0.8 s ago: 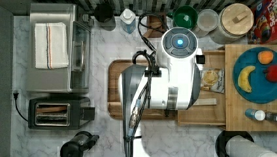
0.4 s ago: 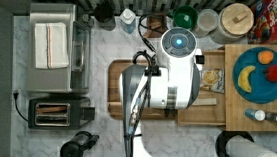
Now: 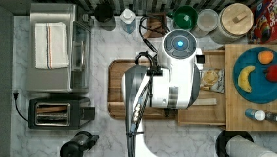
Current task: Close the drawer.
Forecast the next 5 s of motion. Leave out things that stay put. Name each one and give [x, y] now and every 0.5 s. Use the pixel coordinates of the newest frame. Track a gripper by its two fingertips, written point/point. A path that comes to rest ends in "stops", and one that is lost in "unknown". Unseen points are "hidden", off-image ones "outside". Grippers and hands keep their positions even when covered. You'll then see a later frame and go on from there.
wooden drawer with black handle: [202, 87] [202, 87] [202, 87] [202, 87] [202, 87] [202, 87] [202, 87] [212, 87] [222, 87] [232, 87] [242, 87]
gripper: [170, 73]/[164, 68] [175, 72]/[156, 67] [167, 78]/[147, 76] [153, 73]/[143, 73] [145, 79]/[141, 80] [149, 83]/[145, 83] [166, 86]/[162, 86] [178, 86]/[175, 87] [188, 85]/[184, 86] [204, 84]/[201, 85] [208, 81]/[205, 82]

